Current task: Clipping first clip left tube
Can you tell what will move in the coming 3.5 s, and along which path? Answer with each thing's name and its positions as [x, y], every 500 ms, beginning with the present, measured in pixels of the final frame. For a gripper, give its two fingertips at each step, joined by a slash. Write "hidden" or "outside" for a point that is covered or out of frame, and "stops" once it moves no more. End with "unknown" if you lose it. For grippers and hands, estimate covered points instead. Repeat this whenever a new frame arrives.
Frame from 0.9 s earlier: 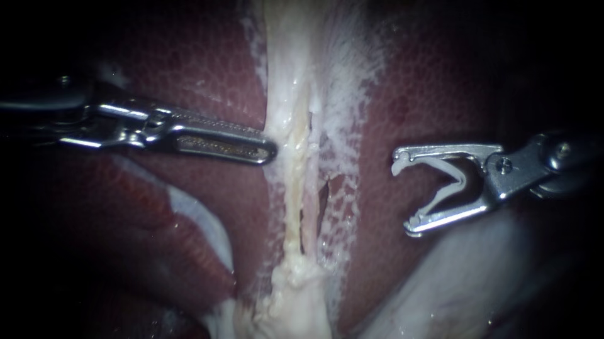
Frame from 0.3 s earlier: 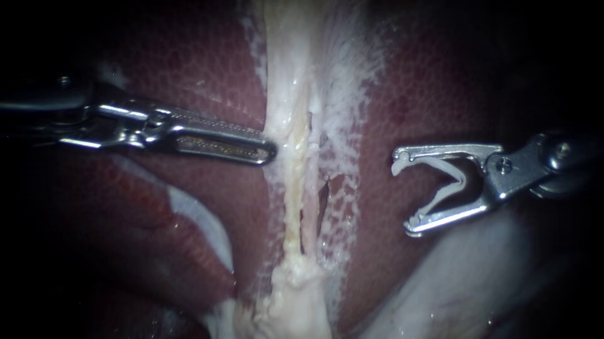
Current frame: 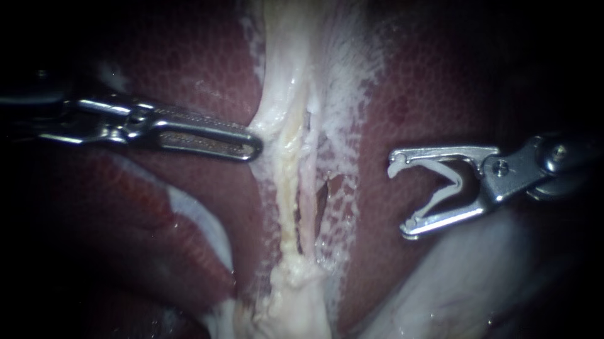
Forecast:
white surgical clip: [433, 187] [420, 195] [352, 241] [316, 248] [304, 251] [290, 254] [279, 252] [281, 251]
yellowish duct with white tissue: [287, 167] [269, 162] [268, 164] [270, 167] stops
left gripper: [260, 142]/[261, 150] [239, 134]/[239, 142] [241, 138]/[241, 146] [243, 144]/[243, 153] [245, 146]/[245, 154] stops
right gripper: [391, 156]/[404, 234] [378, 164]/[392, 241] [317, 214]/[326, 281] [285, 222]/[293, 284] [275, 227]/[277, 290] [263, 231]/[263, 295] [253, 231]/[253, 293] [258, 230]/[254, 289]

